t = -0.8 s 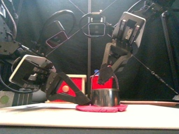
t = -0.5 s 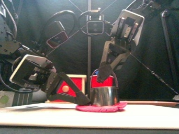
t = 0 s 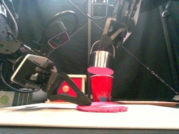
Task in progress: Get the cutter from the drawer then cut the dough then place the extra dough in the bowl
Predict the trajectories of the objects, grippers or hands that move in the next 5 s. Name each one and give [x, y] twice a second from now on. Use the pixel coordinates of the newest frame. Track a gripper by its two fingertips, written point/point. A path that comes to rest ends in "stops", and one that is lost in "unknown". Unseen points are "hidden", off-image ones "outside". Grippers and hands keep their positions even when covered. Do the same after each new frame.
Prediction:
metal round cutter with handle: [102, 57] [131, 59] [139, 75] [146, 90] [150, 96] stops
pink dough sheet: [102, 107] [102, 108] [99, 108] [95, 107] [94, 107] stops
small pink dough disc: [100, 71] [131, 71] hidden hidden hidden hidden hidden hidden hidden hidden hidden
left gripper: [91, 104]/[90, 102] [91, 104]/[90, 103] [90, 99]/[89, 98] [88, 93]/[87, 94] [86, 92]/[85, 93] [85, 94]/[82, 95] [86, 97]/[83, 98] [88, 99]/[83, 101] [91, 102]/[86, 103] [92, 104]/[89, 104] [92, 105]/[90, 105]
right gripper: [102, 50]/[101, 52] [130, 51]/[128, 53] [136, 62]/[133, 66] [142, 74]/[139, 79] [141, 74]/[136, 81] [136, 66]/[130, 78] [138, 69]/[132, 80] [141, 71]/[135, 82] [143, 73]/[136, 83] [144, 74]/[138, 84] [145, 75]/[139, 85]

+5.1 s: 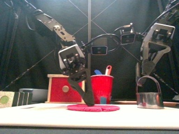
pink dough sheet: [93, 108] [91, 98] [84, 87] [70, 75] [55, 64] [42, 66] [37, 82] hidden hidden hidden hidden
left gripper: [92, 105]/[90, 105] [90, 87]/[88, 87] [83, 72]/[81, 72] [69, 63]/[68, 63] [55, 54]/[54, 54] [43, 58]/[42, 58] [39, 72]/[38, 73] [42, 72]/[40, 74] [52, 60]/[50, 63] [56, 46]/[55, 50] [56, 38]/[57, 43]
right gripper: [145, 75]/[139, 85] [147, 76]/[140, 86] [148, 77]/[141, 87] [148, 77]/[141, 87] [148, 77]/[141, 87] [148, 77]/[141, 88] [148, 77]/[141, 88] [147, 77]/[140, 87] [132, 66]/[128, 76] [117, 52]/[115, 62] [109, 44]/[107, 55]

